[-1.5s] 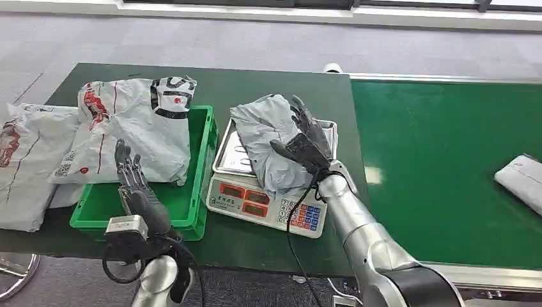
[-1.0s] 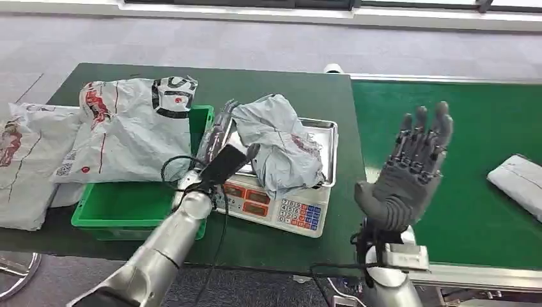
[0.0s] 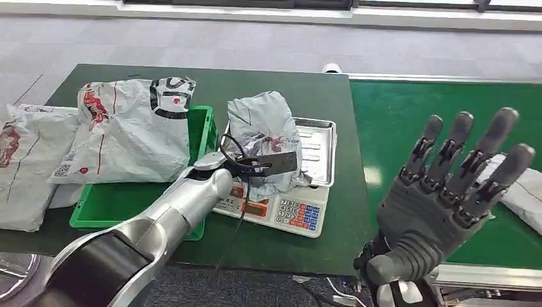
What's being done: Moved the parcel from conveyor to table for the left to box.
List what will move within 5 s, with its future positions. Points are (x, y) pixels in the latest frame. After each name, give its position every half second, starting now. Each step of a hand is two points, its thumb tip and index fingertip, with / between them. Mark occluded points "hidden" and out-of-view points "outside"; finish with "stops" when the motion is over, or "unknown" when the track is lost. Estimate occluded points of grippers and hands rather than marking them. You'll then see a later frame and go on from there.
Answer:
crumpled grey parcel: (266, 142) (248, 124) (230, 105) (166, 84) (102, 63) (79, 69) (82, 94) (86, 119) (87, 124) stops
long parcel with red logo: (520, 193) (517, 195) (515, 198) (511, 200) (508, 203) (504, 206) (501, 209) (498, 211) (490, 211) (478, 210) (465, 207)
left robot hand: (275, 157)/(262, 136) (270, 144)/(254, 123) (264, 131)/(246, 110) (211, 111)/(187, 91) (157, 91)/(129, 72) (133, 85)/(99, 65) (130, 87)/(87, 67) (126, 90)/(76, 68) (73, 146)/(39, 115) (15, 225)/(5, 173) (32, 232)/(33, 179)
right robot hand: (373, 270)/(527, 149) (367, 270)/(521, 143) (361, 270)/(515, 137) (364, 257)/(513, 138) (368, 245)/(511, 140) (367, 237)/(502, 139) (364, 233)/(489, 138) (361, 229)/(477, 137) (364, 223)/(464, 141) (370, 175)/(444, 116) (438, 172)/(502, 133)

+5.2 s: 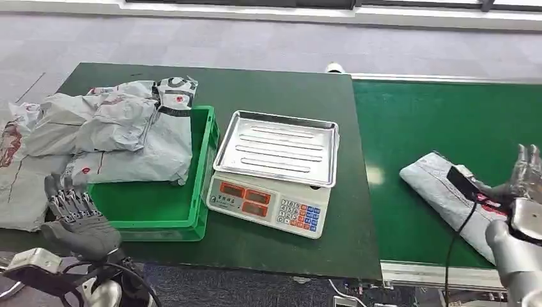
long parcel with red logo: (460, 206) (449, 199) (437, 192) (427, 186) (422, 184) (416, 181) (414, 170) (441, 140) (468, 110) (470, 85) (375, 76)
left robot hand: (46, 227)/(50, 176) (63, 224)/(66, 177) (81, 220)/(82, 178) (95, 216)/(95, 178) (98, 212)/(98, 176) (101, 209)/(100, 174) (104, 209)/(102, 174) (105, 207)/(102, 172) (105, 204)/(102, 170) (105, 202)/(102, 168) (104, 200)/(99, 166)
right robot hand: (471, 178)/(534, 146) (476, 187)/(536, 158) (481, 195)/(537, 169) (478, 201)/(529, 180) (444, 197)/(487, 184) (412, 192)/(448, 185) (398, 183)/(431, 174) (426, 166)/(458, 159) (454, 148)/(486, 145) (460, 132)/(490, 129) (379, 120)/(406, 110)

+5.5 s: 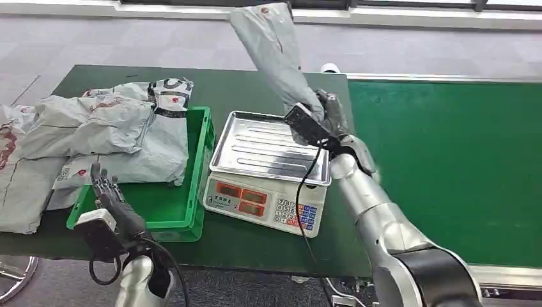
long parcel with red logo: (279, 68) (236, 120) (247, 140) (253, 142) (253, 142) (253, 142) (254, 142) (258, 145) (257, 122) (171, 73) (70, 43)
left robot hand: (103, 198)/(96, 164) (110, 197)/(100, 164) (110, 196)/(88, 164) (175, 170)/(143, 130) (251, 142)/(231, 100) (269, 140)/(256, 102) (259, 149)/(242, 122) (256, 153)/(239, 131) (253, 135)/(235, 114) (177, 96)/(149, 74) (85, 71)/(48, 52)
right robot hand: (298, 108)/(321, 91) (259, 137)/(279, 108) (281, 158)/(312, 115) (329, 182)/(383, 124) (374, 197)/(459, 132) (398, 203)/(499, 137) (390, 194)/(494, 121) (380, 186)/(483, 109) (374, 190)/(475, 113) (373, 193)/(475, 119) (379, 191)/(484, 122)

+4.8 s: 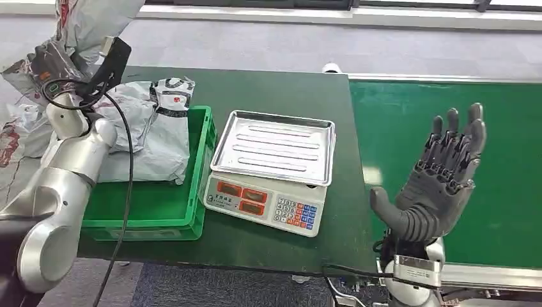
long parcel with red logo: (78, 36) (87, 70) (124, 96) (153, 92) (171, 117) (176, 129) stops
left robot hand: (96, 66)/(59, 42) (95, 98)/(60, 84) (122, 121)/(93, 109) (138, 113)/(114, 98) (144, 136)/(144, 102) (138, 154)/(155, 99) (127, 162)/(153, 90) (118, 168)/(150, 84) (113, 169)/(141, 83) (119, 167)/(137, 82) (155, 159)/(132, 83)
right robot hand: (376, 192)/(479, 121) (378, 188)/(482, 118) (377, 186)/(478, 114) (380, 185)/(480, 117) (400, 231)/(523, 156) (425, 259)/(541, 182) (448, 270)/(541, 194) (468, 268)/(541, 193) (474, 238)/(541, 164) (468, 229)/(541, 161) (447, 212)/(541, 158)

